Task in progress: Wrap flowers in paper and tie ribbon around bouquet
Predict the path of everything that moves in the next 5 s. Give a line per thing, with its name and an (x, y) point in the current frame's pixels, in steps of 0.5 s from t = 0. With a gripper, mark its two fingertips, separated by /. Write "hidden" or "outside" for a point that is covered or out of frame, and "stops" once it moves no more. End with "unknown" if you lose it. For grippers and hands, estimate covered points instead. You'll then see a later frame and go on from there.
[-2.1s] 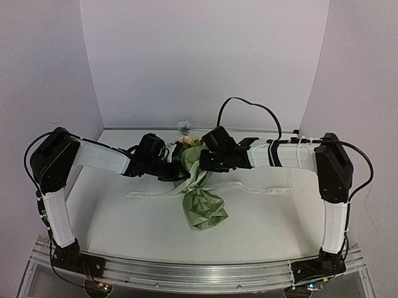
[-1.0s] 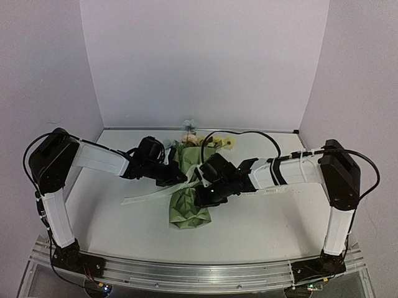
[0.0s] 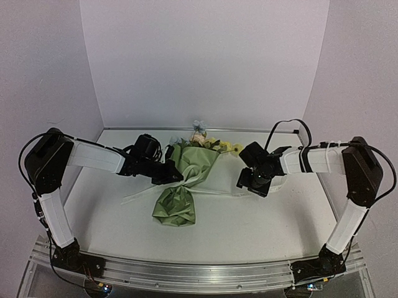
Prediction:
white ribbon: (198, 187) (198, 187) (198, 187) (199, 186) (200, 184) (201, 178) (197, 175) (192, 173) (192, 173) (192, 177) (190, 178)
left gripper: (183, 178)/(183, 179) (184, 178)/(183, 179) (184, 178)/(183, 179) (185, 177)/(184, 179) (186, 176)/(185, 178) (187, 179)/(187, 181) (189, 186)/(188, 188) (188, 186)/(187, 188) (187, 181)/(187, 183) (187, 181)/(186, 182) (189, 171)/(188, 173)
right gripper: (238, 186)/(249, 191) (250, 185)/(260, 192) (254, 184)/(263, 191) (258, 187)/(263, 191) (256, 183)/(260, 185) (222, 150)/(225, 151) (197, 143)/(200, 145) (177, 138)/(178, 141) (174, 143)/(176, 145) (179, 150)/(181, 152) (175, 147)/(177, 149)

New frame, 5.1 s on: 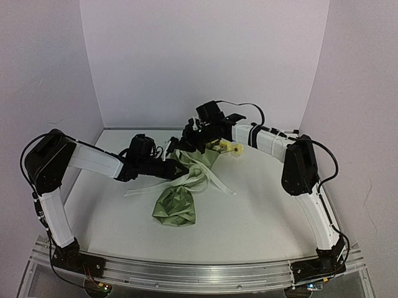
white ribbon: (190, 178) (187, 180) (187, 180) (188, 180) (188, 180) (188, 180) (188, 178) (188, 178) (185, 178) (182, 179) (181, 179)
left gripper: (189, 170)/(188, 172) (175, 167)/(175, 169) (181, 155)/(180, 158) (181, 157)/(181, 160) (181, 159)/(181, 161) (182, 159)/(181, 161) (184, 156)/(183, 158) (182, 155)/(182, 156) (175, 159)/(175, 161) (166, 165)/(166, 167) (164, 168)/(163, 170)
right gripper: (175, 147)/(177, 149) (178, 155)/(180, 157) (178, 156)/(180, 158) (183, 157)/(186, 159) (189, 158)/(191, 161) (194, 162)/(196, 165) (195, 175)/(199, 178) (194, 172)/(197, 175) (191, 168)/(194, 171) (188, 164)/(190, 167) (186, 164)/(188, 166)

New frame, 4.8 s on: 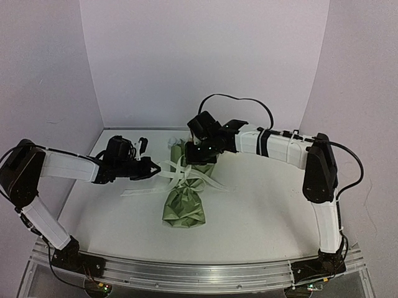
white ribbon: (180, 179) (183, 180) (185, 181) (187, 182) (189, 183) stops
left gripper: (161, 168)/(160, 170) (168, 167)/(168, 169) (176, 166)/(175, 168) (181, 175)/(180, 177) (186, 187)/(184, 190) (188, 191)/(185, 194) (188, 191)/(185, 194) (188, 191)/(185, 194) (188, 191)/(185, 194) (189, 190)/(187, 193) (191, 189)/(188, 192)
right gripper: (186, 162)/(188, 165) (185, 166)/(188, 168) (184, 170)/(187, 172) (189, 171)/(192, 173) (196, 172)/(199, 175) (200, 167)/(202, 170) (194, 167)/(200, 172) (195, 171)/(200, 174) (197, 169)/(200, 173) (198, 170)/(201, 173) (200, 171)/(203, 174)

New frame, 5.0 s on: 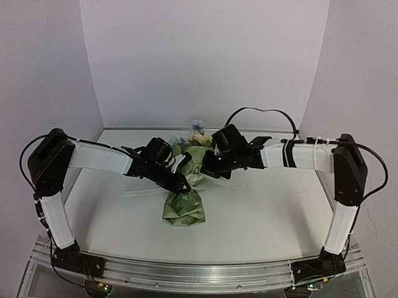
white ribbon: (190, 183) (188, 183) (186, 183) (186, 183) (183, 183) (178, 182) (177, 182) (177, 182) stops
left gripper: (191, 189)/(188, 192) (189, 176)/(188, 179) (189, 162)/(188, 164) (200, 165)/(196, 168) (190, 169)/(187, 171) (172, 166)/(171, 168) (164, 166)/(163, 168) (167, 167)/(166, 170) (172, 165)/(171, 168) (177, 164)/(176, 166) (187, 175)/(185, 178)
right gripper: (200, 171)/(203, 174) (204, 177)/(206, 180) (207, 183)/(210, 186) (207, 183)/(209, 186) (206, 181)/(208, 184) (205, 180)/(207, 183) (211, 185)/(213, 188) (213, 185)/(216, 188) (211, 181)/(213, 184) (208, 177)/(211, 179) (205, 172)/(208, 175)

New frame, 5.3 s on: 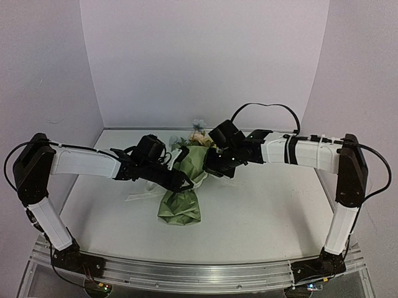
left gripper: (194, 185)/(192, 188) (192, 184)/(191, 186) (190, 186)/(188, 188) (187, 183)/(185, 186) (185, 179)/(183, 181) (183, 177)/(181, 179) (179, 176)/(178, 178) stops
right gripper: (203, 169)/(206, 172) (204, 168)/(206, 171) (206, 164)/(209, 167) (208, 166)/(210, 169) (199, 169)/(202, 173) (187, 171)/(189, 175) (181, 178)/(182, 181) (181, 178)/(183, 180) (185, 184)/(186, 186) (188, 191)/(190, 193) (188, 193)/(190, 195)

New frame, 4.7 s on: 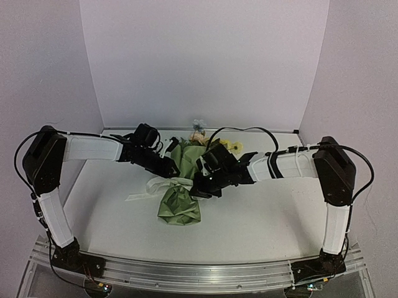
right gripper: (189, 193)/(191, 196) (188, 193)/(190, 195) (189, 191)/(191, 194) (189, 191)/(190, 194) (188, 188)/(190, 191) (187, 183)/(189, 186) (185, 180)/(187, 182) (183, 179)/(186, 181) (183, 177)/(186, 180) (181, 175)/(184, 179) (177, 174)/(180, 177)

